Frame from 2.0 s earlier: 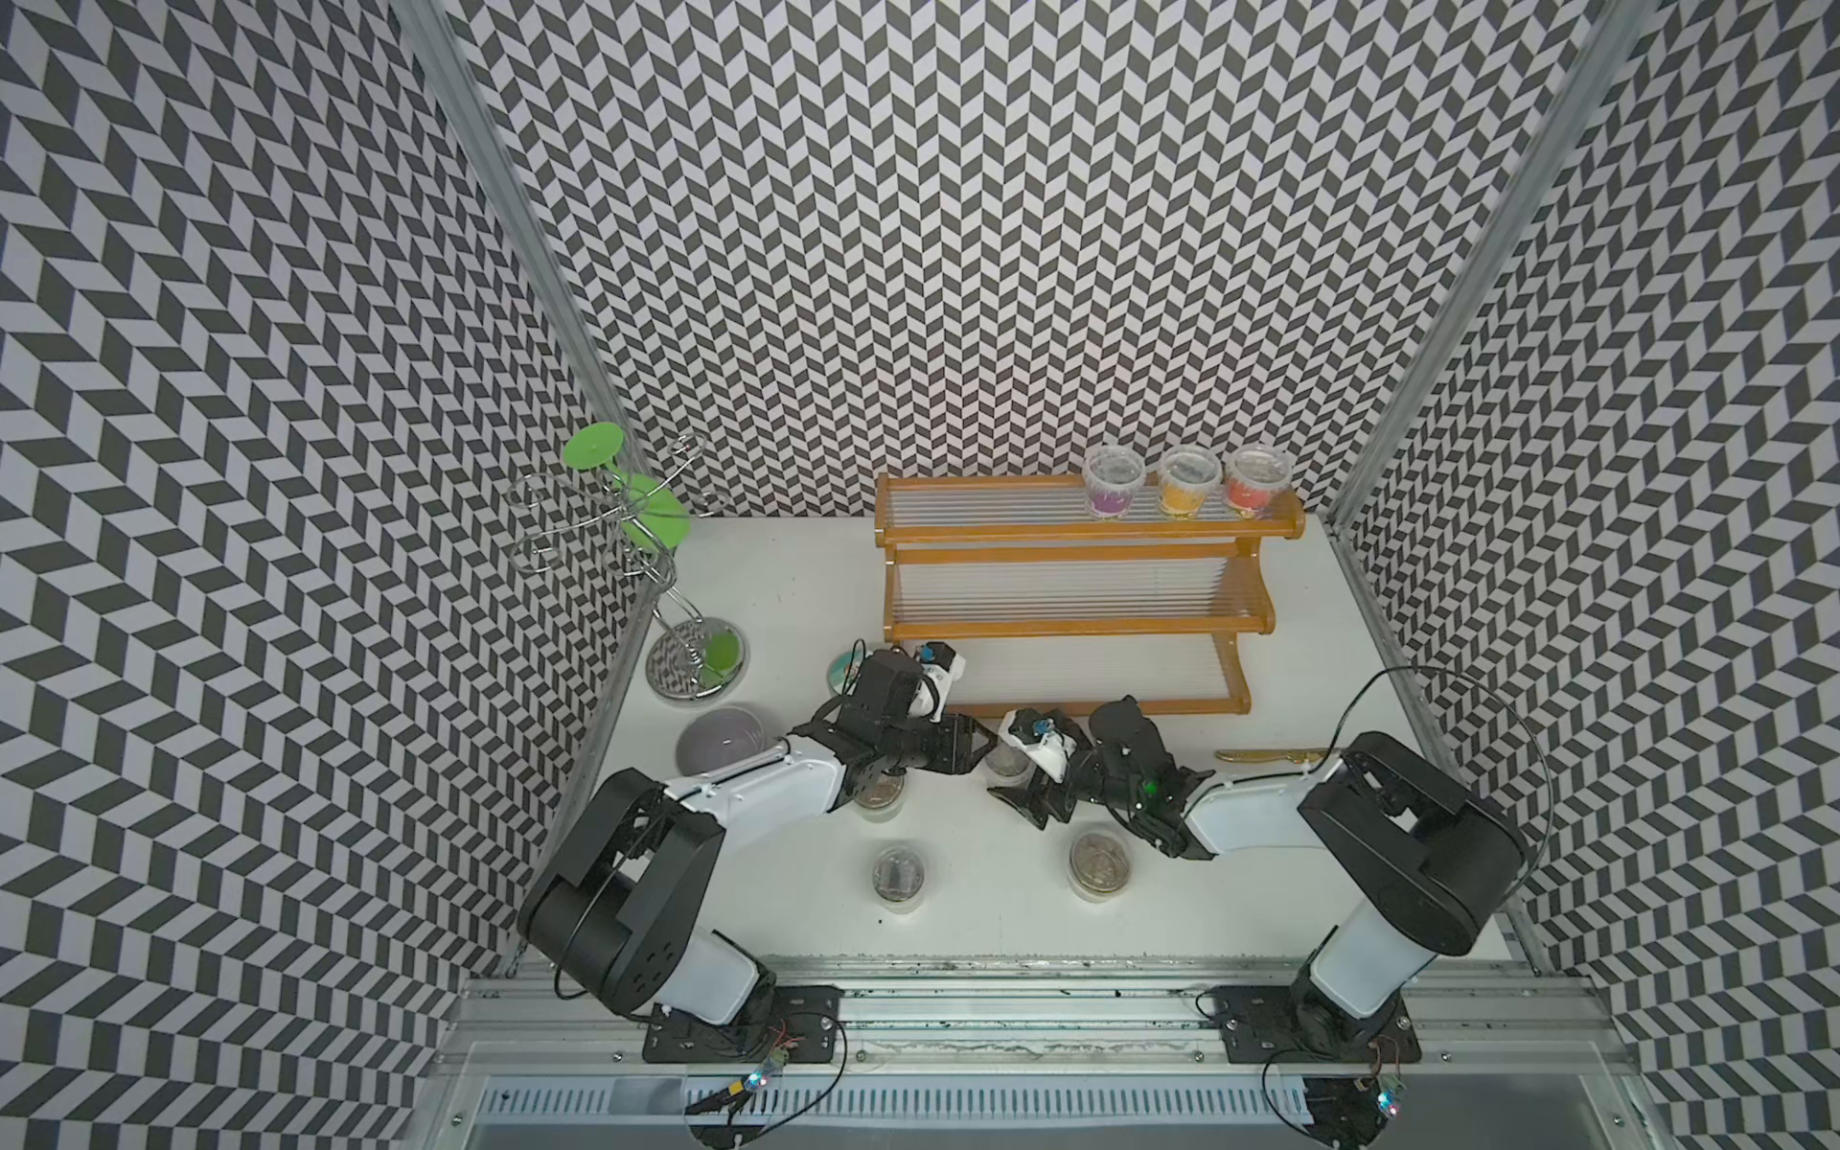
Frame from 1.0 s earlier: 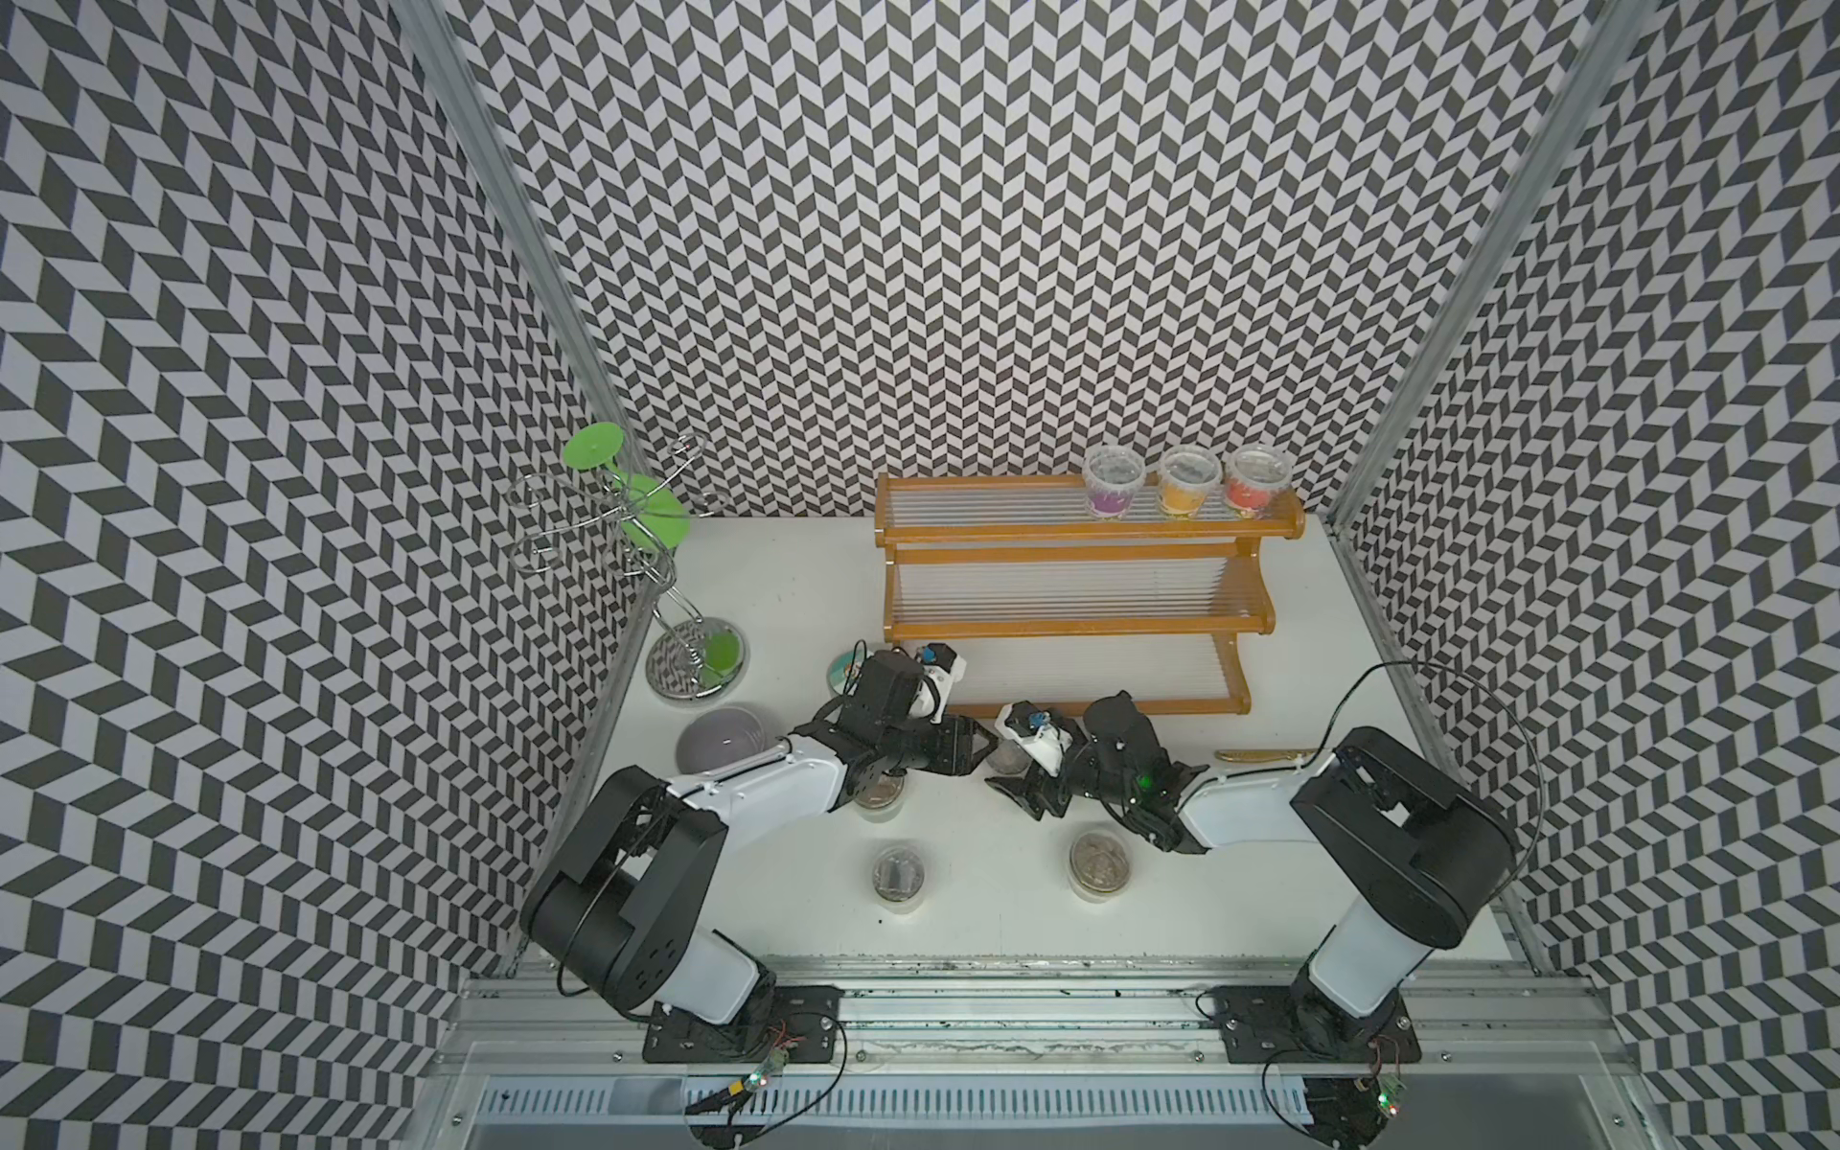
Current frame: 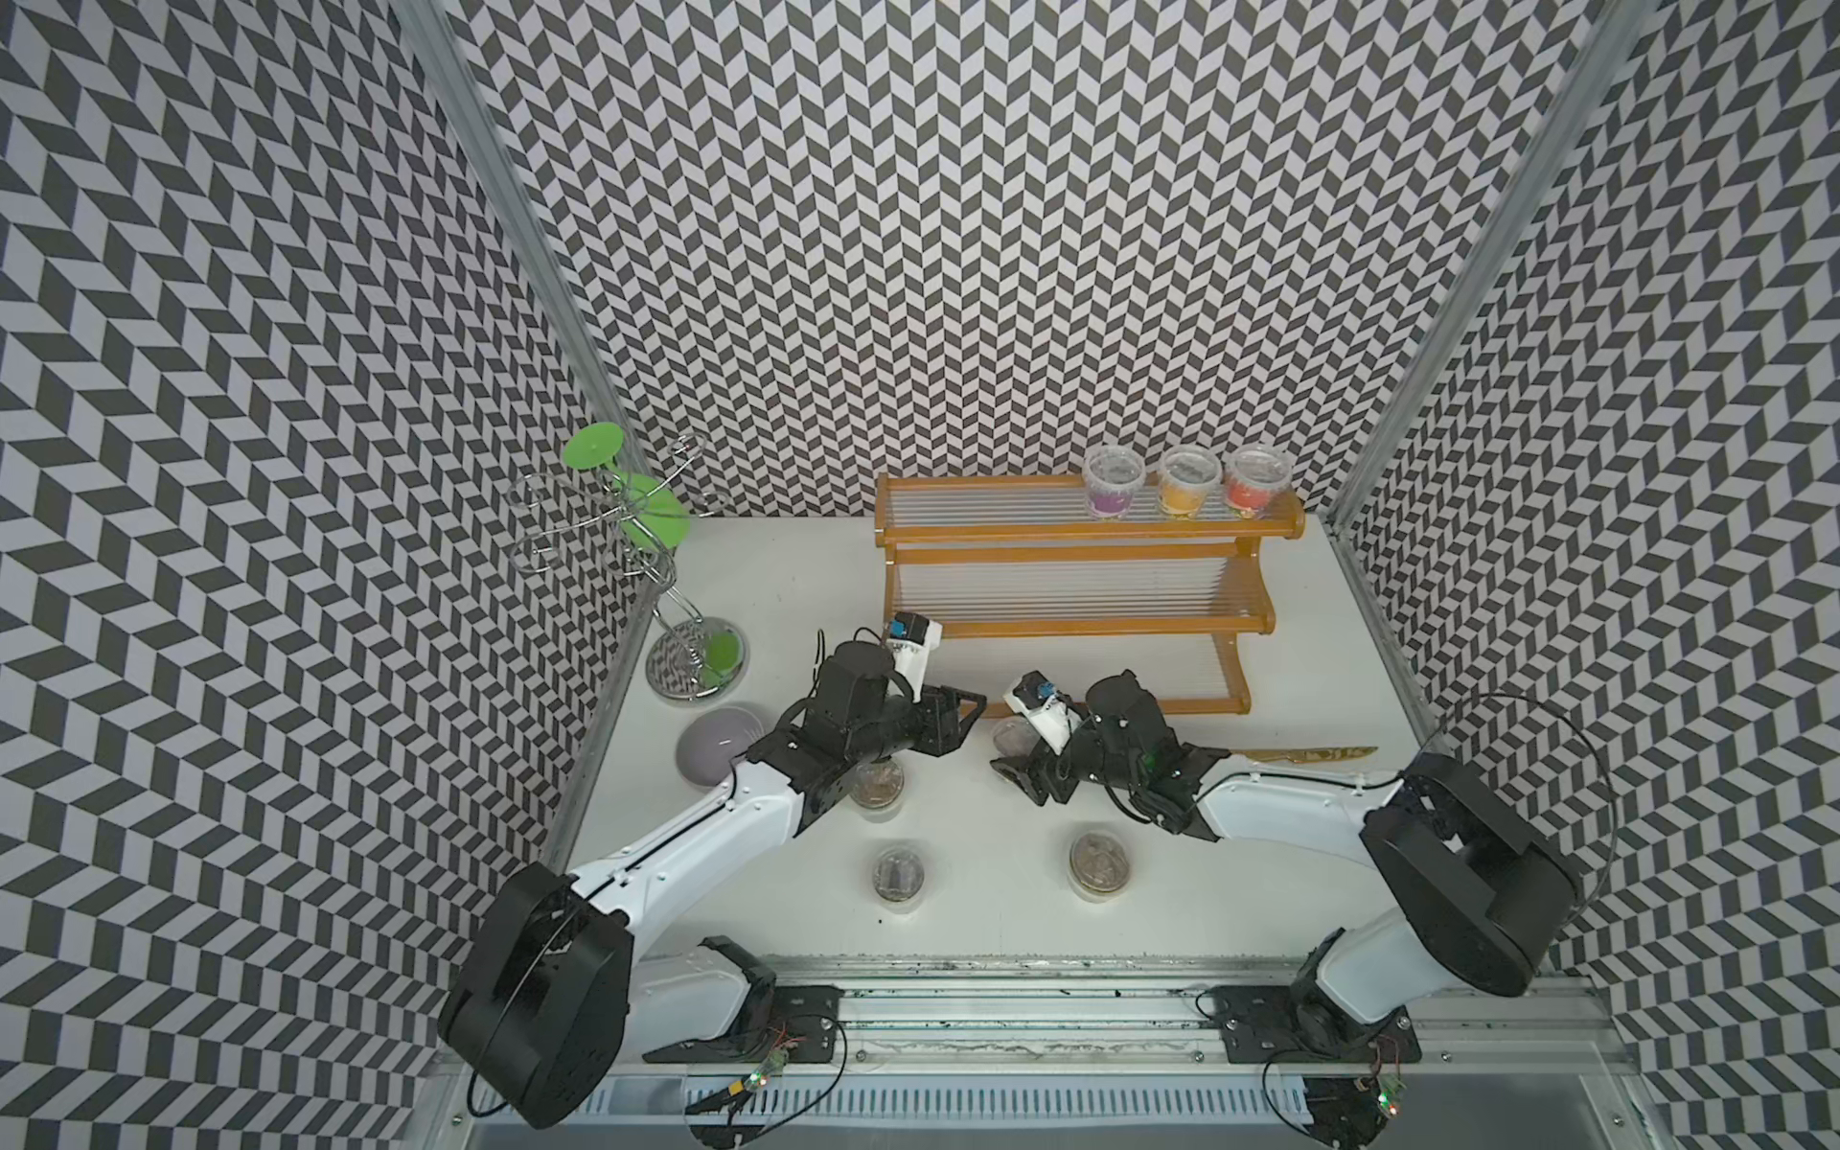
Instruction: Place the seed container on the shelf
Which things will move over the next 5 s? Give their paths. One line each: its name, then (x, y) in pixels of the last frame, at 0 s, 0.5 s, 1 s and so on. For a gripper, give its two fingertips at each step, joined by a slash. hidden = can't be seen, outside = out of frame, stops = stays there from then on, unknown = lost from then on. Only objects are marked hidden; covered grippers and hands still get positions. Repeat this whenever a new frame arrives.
clear seed container with orange label: (1015, 745) (1032, 693) (1037, 698) (1038, 673) (1027, 602) (1016, 531) (1006, 474) (1019, 477) stops
robot's right gripper: (993, 762)/(1023, 718) (1005, 704)/(1046, 669) (1013, 713)/(1053, 679) (1011, 685)/(1054, 653) (1019, 599)/(1071, 570) (991, 532)/(1047, 508) (986, 473)/(1044, 453) (1003, 476)/(1061, 457) stops

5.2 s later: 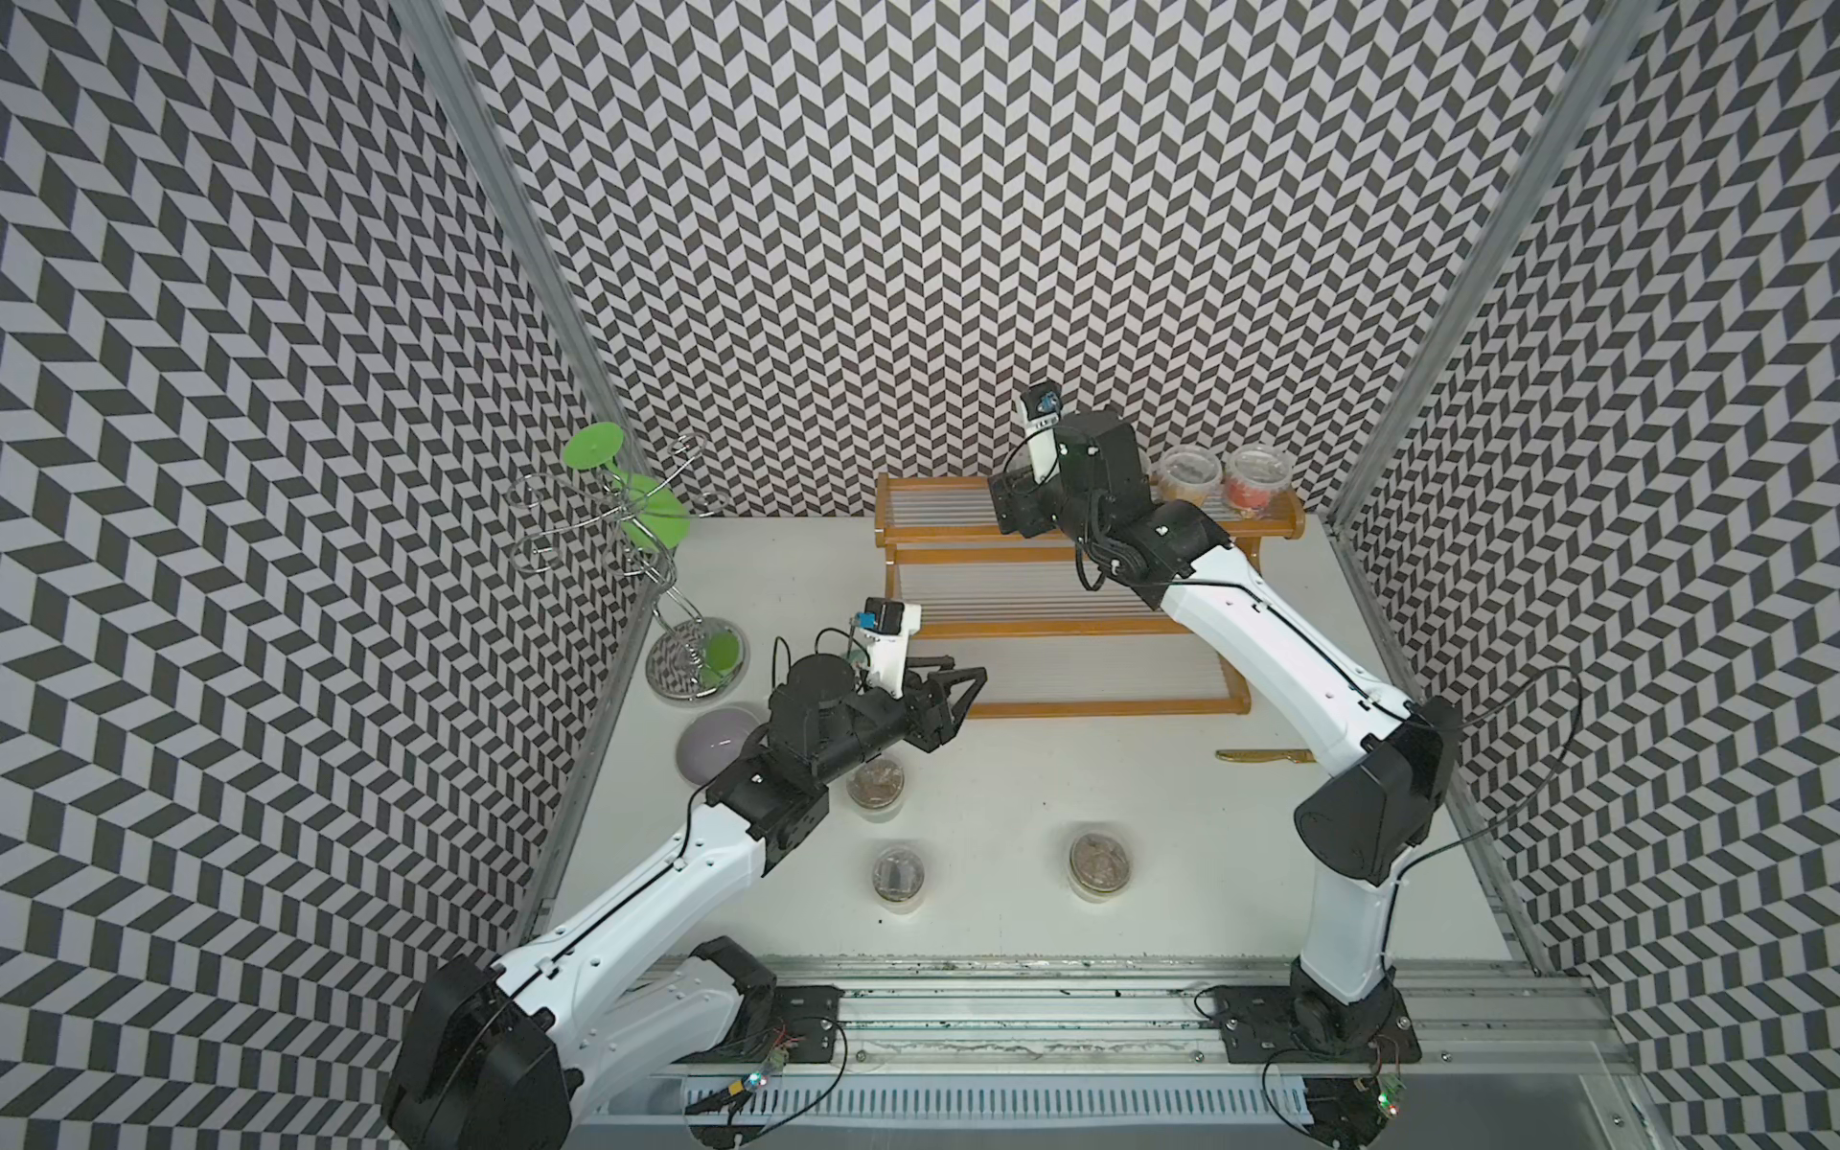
robot's left gripper: (954, 662)/(985, 674) (954, 663)/(985, 674) (954, 662)/(985, 674) (954, 662)/(984, 674) (954, 662)/(984, 674) (954, 662)/(984, 674) (954, 662)/(984, 674) (951, 662)/(983, 674) (918, 660)/(963, 677) (864, 736)/(924, 739) (845, 790)/(893, 773)
robot's right gripper: (997, 476)/(1065, 452) (1006, 453)/(1077, 431) (1087, 413)/(1163, 410) (1097, 435)/(1169, 435) (1088, 446)/(1157, 445) (1081, 451)/(1149, 450) (1077, 453)/(1143, 450) (1080, 441)/(1154, 433) (1122, 573)/(1191, 534) (1039, 777)/(1071, 706) (986, 850)/(1016, 767)

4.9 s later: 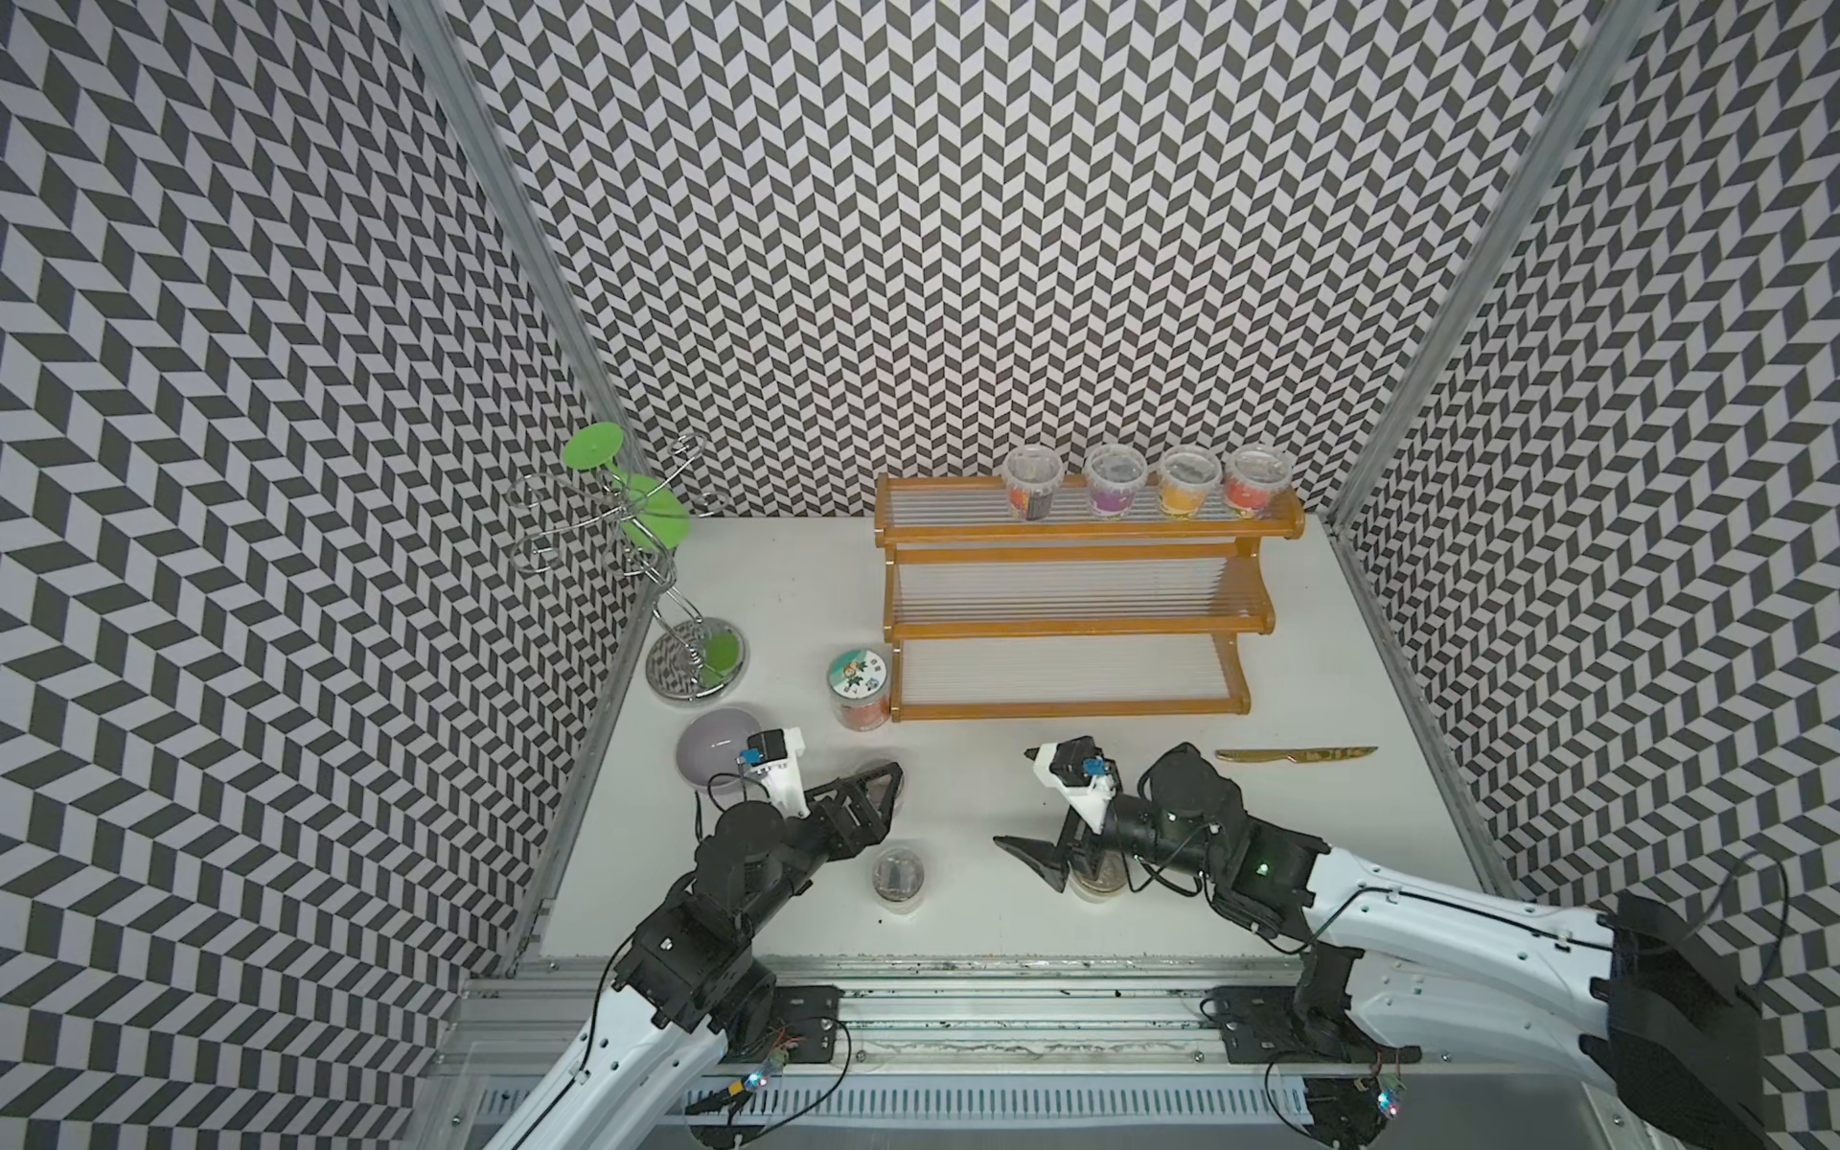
clear seed container with red label: (900, 877) (900, 877) (905, 875) (931, 858) (972, 833) (991, 821) stops
robot's left gripper: (846, 783)/(897, 768) (860, 844)/(899, 814) (870, 885)/(902, 866) (908, 865)/(932, 853) (958, 813)/(983, 807) (921, 773)/(968, 769) (913, 763)/(974, 778) (924, 802)/(973, 813) (929, 814)/(976, 824) stops
robot's right gripper: (995, 839)/(1026, 758) (955, 888)/(980, 805) (937, 894)/(962, 812) (958, 890)/(987, 810) (1007, 804)/(1056, 746) (1010, 827)/(1047, 758) (1012, 841)/(1036, 771) (996, 856)/(1013, 789) (997, 860)/(1014, 793) (986, 857)/(1001, 794) (979, 856)/(992, 797)

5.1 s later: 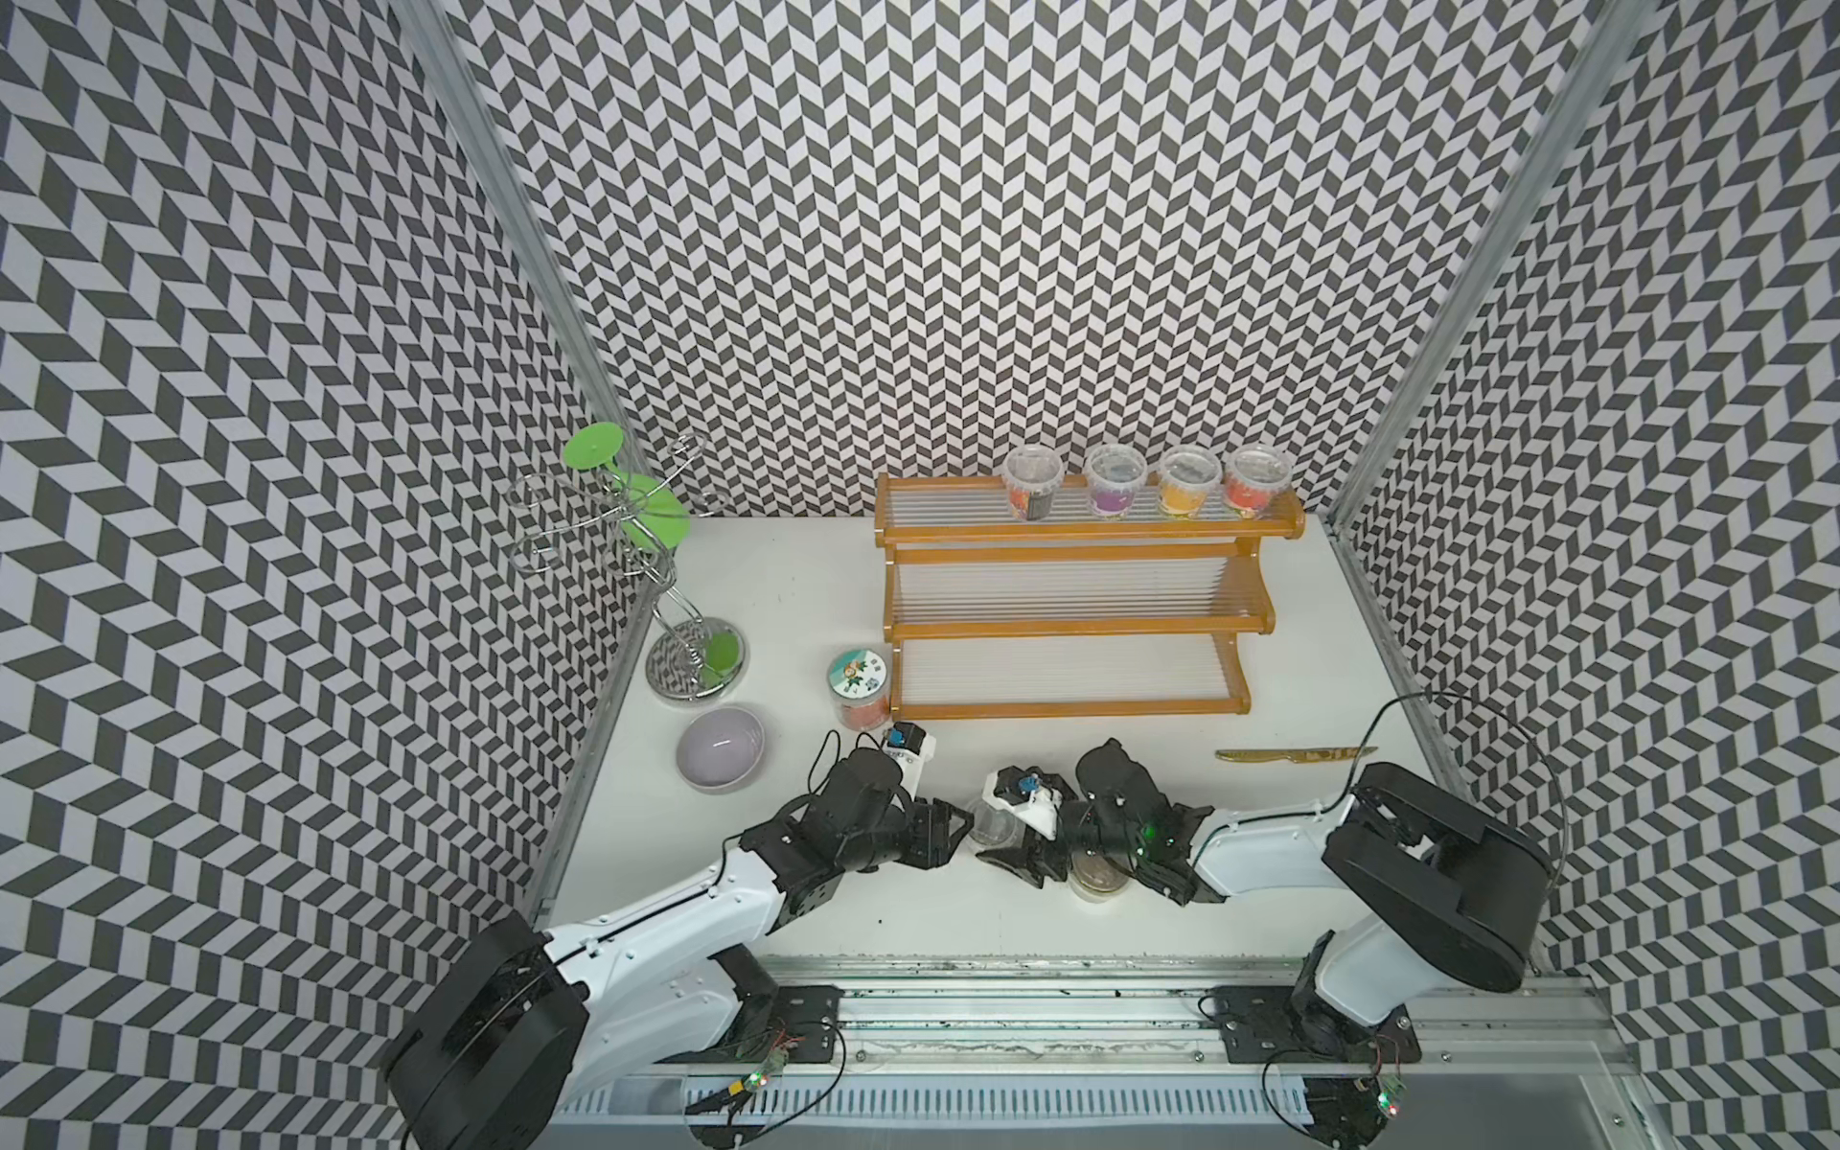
clear seed container with red label: (992, 822) (989, 825) (987, 825) (986, 825) (987, 818) (989, 801) (989, 783) (995, 735) (996, 673) (973, 589) (939, 518)
robot's left gripper: (941, 815)/(973, 822) (942, 818)/(968, 823) (944, 817)/(967, 822) (945, 817)/(969, 822) (945, 803)/(973, 810) (929, 771)/(960, 778) (922, 766)/(954, 772) (908, 758)/(942, 763) (901, 739)/(939, 744) (911, 691)/(952, 696) (899, 622)/(934, 621)
robot's right gripper: (978, 855)/(991, 796) (974, 854)/(988, 796) (971, 856)/(985, 795) (971, 854)/(983, 799) (972, 850)/(984, 794) (973, 830)/(991, 777) (968, 810)/(994, 764) (971, 761)/(1007, 724) (970, 681)/(1015, 649) (943, 600)/(994, 571) (913, 525)/(969, 503)

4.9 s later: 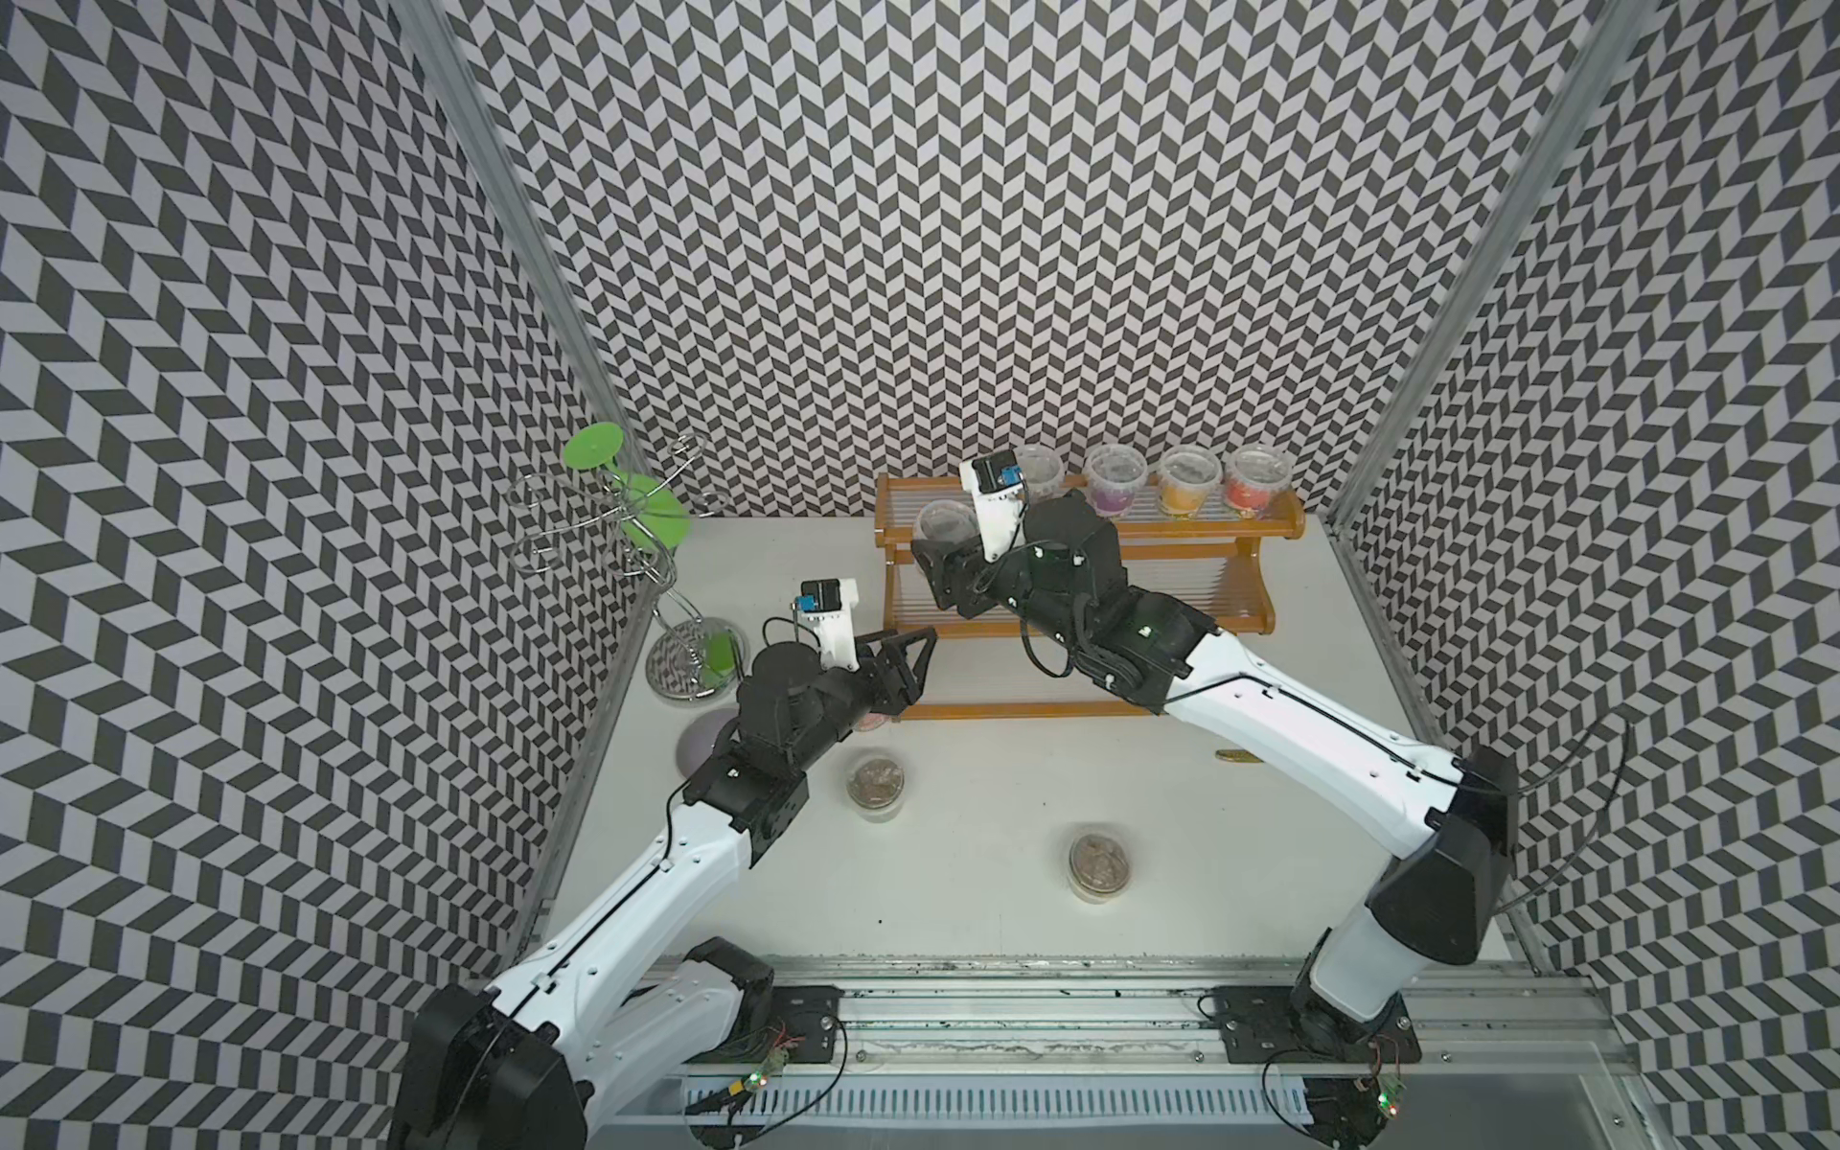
clear seed container with red label: (946, 532) (921, 478) stops
robot's left gripper: (898, 633)/(935, 633) (899, 600)/(932, 596) (898, 599)/(930, 596) (899, 599)/(931, 596) (901, 600)/(933, 597) (902, 601)/(934, 598) (905, 604)/(937, 602) (915, 609)/(947, 613) (914, 643)/(951, 651) (945, 700)/(993, 716) (968, 765)/(1020, 791)
robot's right gripper: (917, 541)/(972, 517) (897, 474)/(956, 457) (903, 479)/(960, 464) (909, 478)/(966, 463) (908, 479)/(970, 463) (908, 471)/(973, 453) (912, 469)/(984, 443) (984, 515)/(1063, 483) (1052, 622)/(1125, 596) (1067, 718)/(1129, 696) (1075, 776)/(1133, 765)

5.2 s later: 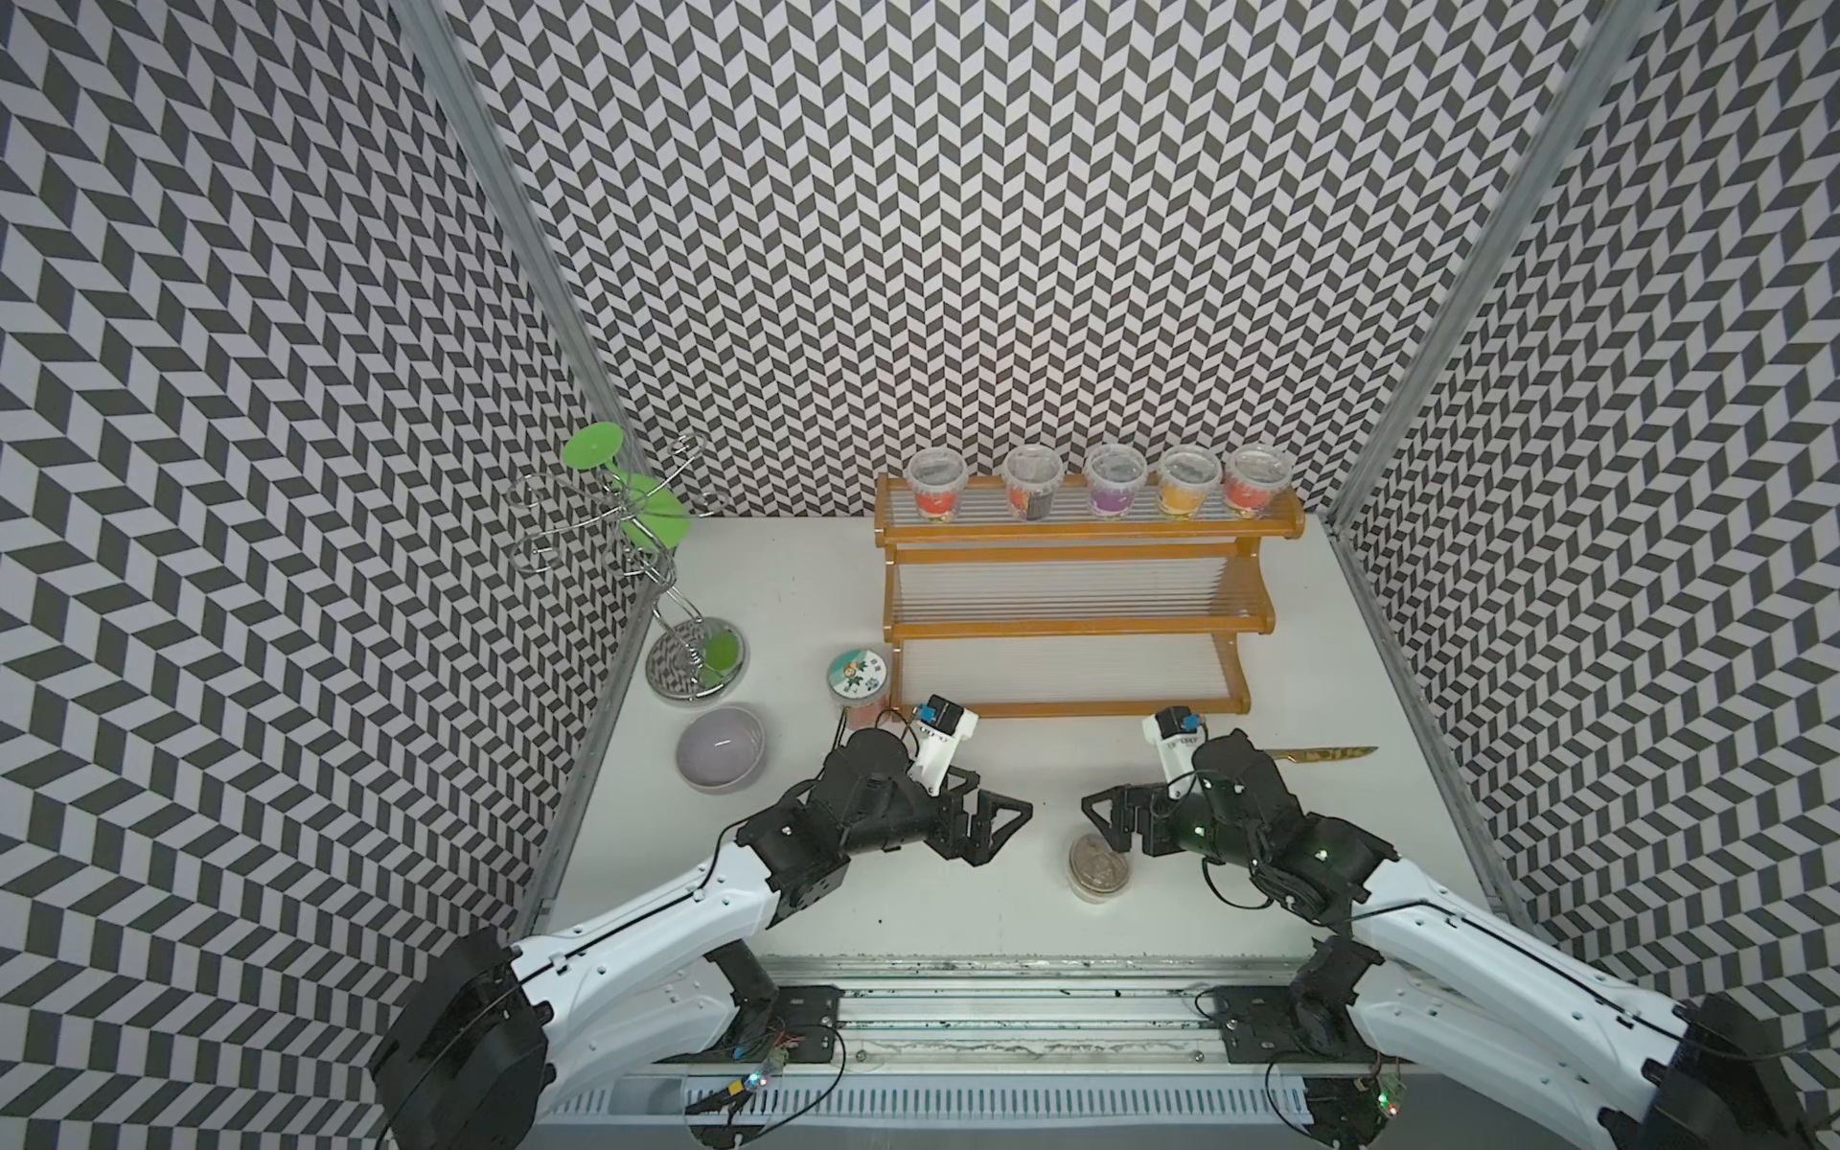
clear container of brown seeds: (1098, 862) (1098, 862) (1094, 860) (1071, 849) (1049, 842) (1049, 842) (1045, 838) (1035, 828) stops
robot's left gripper: (980, 781)/(1030, 813) (1020, 848)/(1063, 880) (1034, 839)/(1075, 863) (995, 799)/(1038, 815) (985, 802)/(1028, 815) (987, 817)/(1027, 827) (993, 828)/(1031, 838) (990, 818)/(1026, 827) (982, 809)/(1018, 817) stops
robot's right gripper: (1084, 804)/(1139, 797) (1095, 843)/(1146, 845) (1104, 863)/(1144, 869) (1064, 849)/(1098, 854) (1051, 821)/(1091, 813) (1080, 846)/(1110, 816) (1065, 872)/(1089, 836) (1037, 855)/(1062, 819) (1035, 857)/(1064, 797) (1032, 858)/(1060, 791) (1022, 857)/(1050, 792)

